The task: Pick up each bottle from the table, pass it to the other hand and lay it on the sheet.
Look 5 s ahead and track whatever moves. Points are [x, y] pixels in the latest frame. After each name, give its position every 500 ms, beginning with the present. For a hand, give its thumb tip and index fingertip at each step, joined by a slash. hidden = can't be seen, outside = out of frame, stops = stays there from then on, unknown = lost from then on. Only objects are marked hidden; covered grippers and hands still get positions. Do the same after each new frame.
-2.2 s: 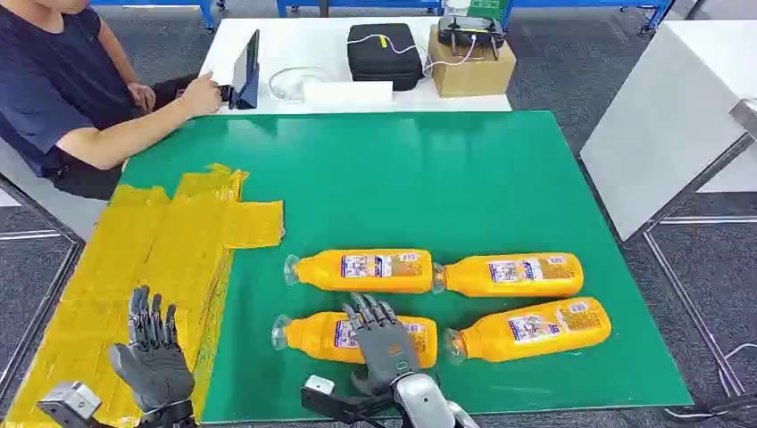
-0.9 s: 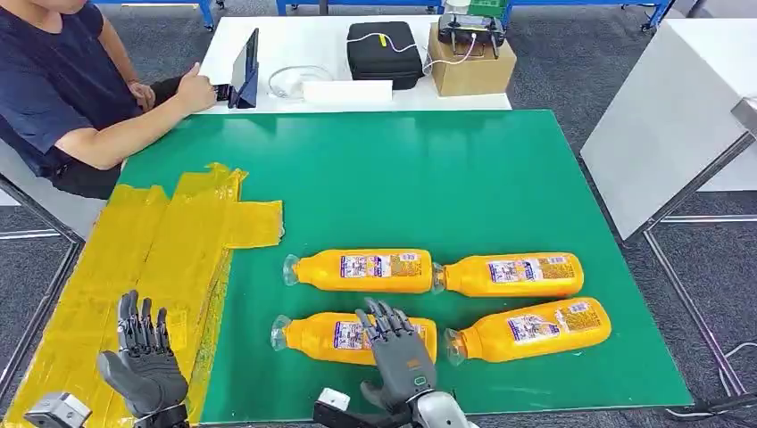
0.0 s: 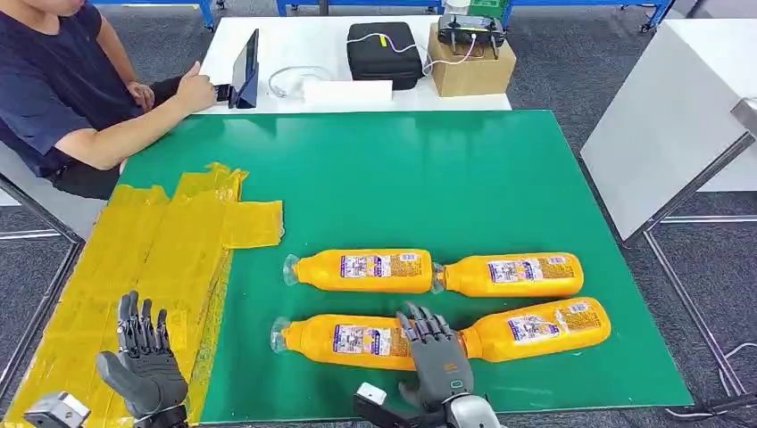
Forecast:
orange juice bottle: [356, 341] [375, 339] [381, 328] [384, 318] [345, 308] [279, 296] [283, 292] [280, 293] [252, 314] [217, 341] [212, 343]
left robot hand: [101, 355]/[132, 292] [103, 352]/[135, 292] [111, 347]/[143, 286] [118, 343]/[151, 283] [151, 335]/[169, 286] [202, 323]/[196, 291] [241, 339]/[225, 296] [262, 363]/[261, 309] [260, 365]/[254, 297] [257, 358]/[234, 272] [253, 356]/[226, 286]
right robot hand: [401, 385]/[397, 313] [426, 377]/[420, 317] [431, 364]/[424, 307] [432, 354]/[425, 297] [399, 349]/[398, 285] [344, 345]/[355, 268] [345, 342]/[357, 266] [342, 342]/[352, 268] [323, 355]/[323, 283] [298, 373]/[287, 303] [290, 375]/[279, 307]

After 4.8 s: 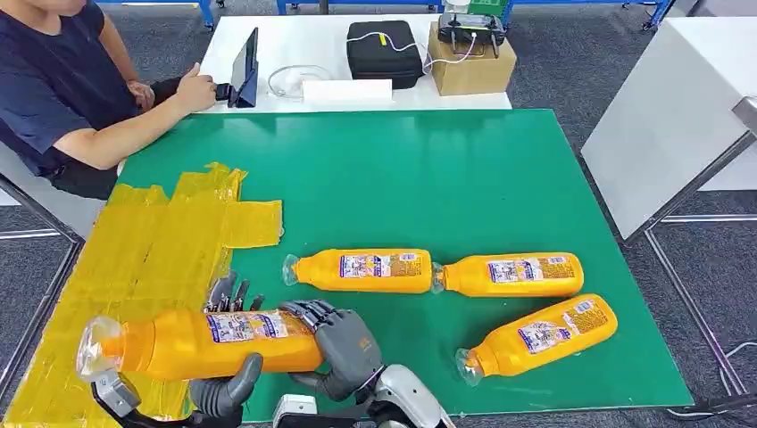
orange juice bottle: [213, 343] [211, 344] [211, 341] [184, 293] [176, 300] [185, 316] [188, 313] [194, 306] [201, 296] [201, 291] [201, 289]
orange juice bottle: [361, 271] [361, 271] [361, 271] [360, 268] [360, 268] [360, 268] [360, 268] [361, 273] [363, 281] [334, 244] [302, 233]
left robot hand: [254, 356]/[231, 274] [252, 356]/[220, 304] [257, 352]/[217, 300] [199, 323]/[176, 261] [188, 324]/[180, 270] [190, 336]/[197, 285] [195, 337]/[197, 271] [196, 325]/[196, 258] [196, 305]/[196, 246] [188, 308]/[194, 247] [208, 323]/[203, 246]
right robot hand: [291, 375]/[280, 306] [289, 376]/[277, 307] [289, 373]/[282, 296] [360, 257]/[371, 193] [373, 232]/[388, 189] [372, 238]/[387, 201] [362, 273]/[363, 227] [361, 293]/[358, 246] [365, 303]/[365, 260] [349, 276]/[352, 224] [334, 274]/[327, 211]
human hand on the right: [198, 64]/[215, 85] [199, 64]/[214, 86] [200, 65]/[217, 87] [201, 67]/[219, 89] [202, 66]/[218, 88] [202, 65]/[218, 87] [204, 68]/[218, 87] [205, 69]/[219, 88] [206, 71]/[220, 90] [190, 68]/[205, 82] [171, 141]/[168, 150]

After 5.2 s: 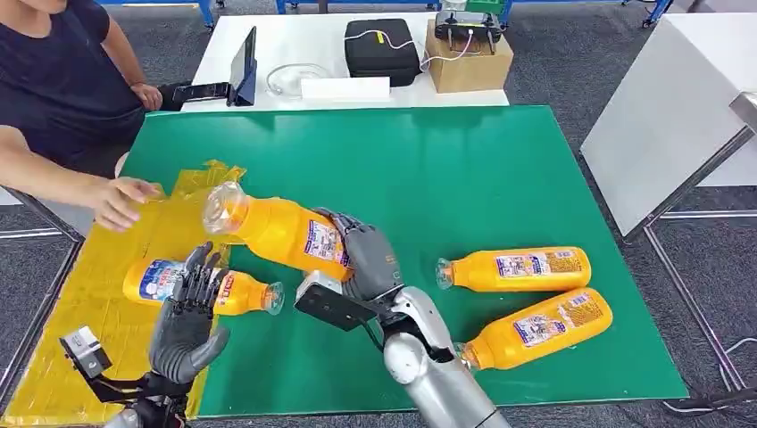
orange juice bottle: [201, 288] [199, 287] [110, 177] [203, 97] [218, 78] stops
orange juice bottle: [287, 235] [227, 288] [224, 304] [224, 316] [228, 319] [233, 321] [237, 321] [217, 316] [136, 295] [146, 289] [195, 297]
left robot hand: [224, 332]/[209, 245] [234, 335]/[211, 232] [234, 338]/[212, 238] [231, 336]/[209, 237] [228, 327]/[208, 251] [224, 317]/[206, 273] [228, 317]/[205, 276] [223, 307]/[190, 273] [198, 296]/[173, 262] [226, 324]/[233, 276] [263, 325]/[272, 288]
right robot hand: [328, 280]/[315, 212] [272, 328]/[253, 258] [266, 341]/[247, 272] [261, 350]/[242, 283] [264, 352]/[246, 286] [270, 354]/[253, 286] [276, 357]/[262, 279] [292, 347]/[288, 264] [355, 321]/[367, 238] [406, 325]/[415, 235] [435, 303]/[443, 213]
human hand on the right: [162, 192]/[147, 197] [166, 244]/[145, 267] [121, 196]/[125, 215] [200, 113]/[211, 128] [204, 82]/[216, 96] [198, 69]/[211, 84] [200, 72]/[213, 87] stops

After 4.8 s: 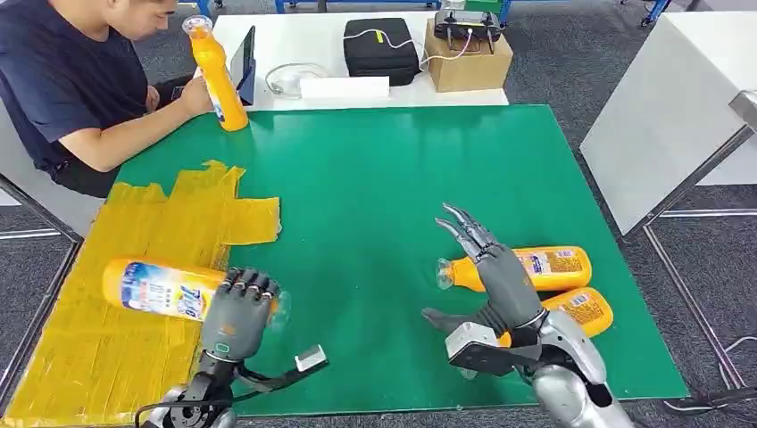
orange juice bottle: [192, 293] [200, 303] [199, 300] [194, 300] [187, 307] [183, 309] [182, 309] [181, 307] [180, 306] [174, 240] [164, 131]
orange juice bottle: [517, 270] [517, 270] [517, 270] [517, 270] [517, 270] [517, 270] [517, 270] [517, 270] [517, 270] [513, 263] [506, 253]
left robot hand: [263, 322]/[273, 284] [263, 330]/[271, 294] [259, 330]/[266, 288] [251, 344]/[249, 286] [232, 361]/[227, 287] [196, 349]/[208, 266] [182, 341]/[202, 255] [183, 336]/[206, 251] [183, 331]/[209, 246] [186, 326]/[213, 243] [190, 321]/[217, 241]
right robot hand: [423, 312]/[435, 220] [452, 290]/[454, 202] [466, 298]/[462, 213] [509, 338]/[493, 254] [554, 373]/[535, 288] [566, 353]/[550, 270] [574, 346]/[562, 268] [580, 348]/[572, 276] [586, 349]/[583, 284] [569, 346]/[563, 285] [538, 339]/[525, 282]
human hand on the right: [201, 76]/[214, 90] [205, 79]/[218, 93] [207, 81]/[220, 95] [207, 81]/[220, 95] [204, 79]/[217, 93] [202, 77]/[215, 92] [192, 114]/[196, 132] [178, 176]/[167, 200] [163, 239]/[137, 268] [160, 221]/[144, 248] [166, 149]/[174, 169]

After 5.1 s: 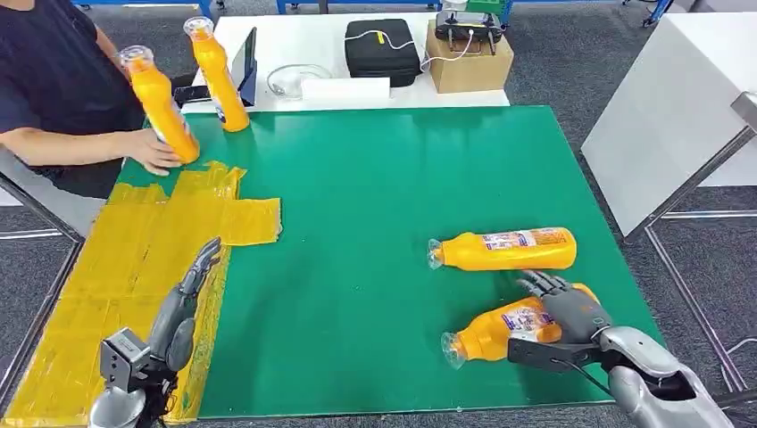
orange juice bottle: [162, 109] [176, 99] stops
orange juice bottle: [524, 324] [523, 323] [535, 335] [492, 313] [434, 281] [374, 251] [315, 241] [265, 259] [267, 255] [238, 291] [240, 293]
left robot hand: [190, 320]/[218, 240] [190, 320]/[219, 240] [192, 310]/[221, 233] [194, 300]/[225, 231] [195, 290]/[230, 231] [213, 295]/[240, 229] [252, 318]/[251, 235] [285, 331]/[252, 257] [278, 328]/[246, 254] [284, 323]/[252, 219] [287, 324]/[249, 250]
right robot hand: [532, 338]/[517, 281] [530, 337]/[514, 279] [551, 356]/[534, 306] [510, 338]/[498, 289] [453, 310]/[445, 261] [391, 288]/[392, 232] [333, 287]/[341, 221] [292, 306]/[298, 238] [289, 303]/[299, 238] [279, 330]/[266, 267] [275, 331]/[267, 269]
human hand on the right: [167, 135]/[180, 154] [152, 85]/[165, 99] [191, 71]/[204, 85] [200, 70]/[213, 84] stops

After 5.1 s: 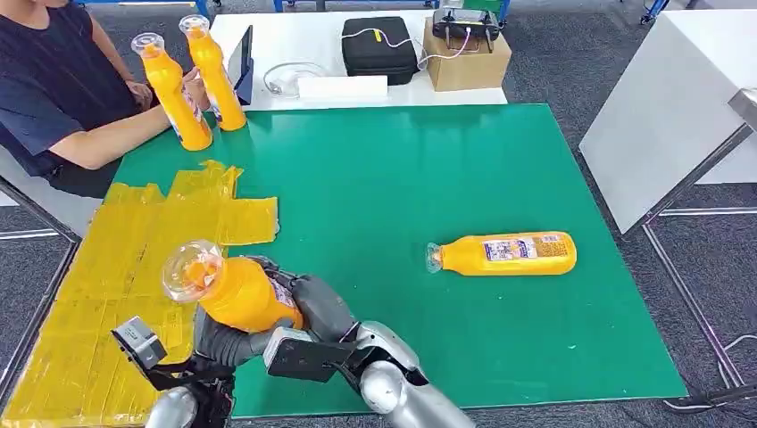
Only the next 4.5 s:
orange juice bottle: [240, 293] [245, 293] [249, 293] [212, 293] [171, 304] [190, 309] [216, 299] [225, 286] [228, 280] [229, 279]
left robot hand: [287, 324]/[248, 257] [290, 322]/[251, 257] [292, 320]/[253, 258] [244, 318]/[228, 257] [201, 320]/[197, 264] [217, 331]/[218, 268] [236, 328]/[240, 260] [244, 316]/[245, 249] [251, 312]/[253, 251] [247, 312]/[255, 252]
right robot hand: [274, 331]/[267, 270] [267, 343]/[268, 266] [259, 355]/[269, 263] [339, 337]/[350, 253] [433, 314]/[440, 239] [480, 296]/[487, 220] [525, 286]/[527, 211] [565, 284]/[560, 214] [563, 285]/[557, 220] [527, 282]/[521, 223]

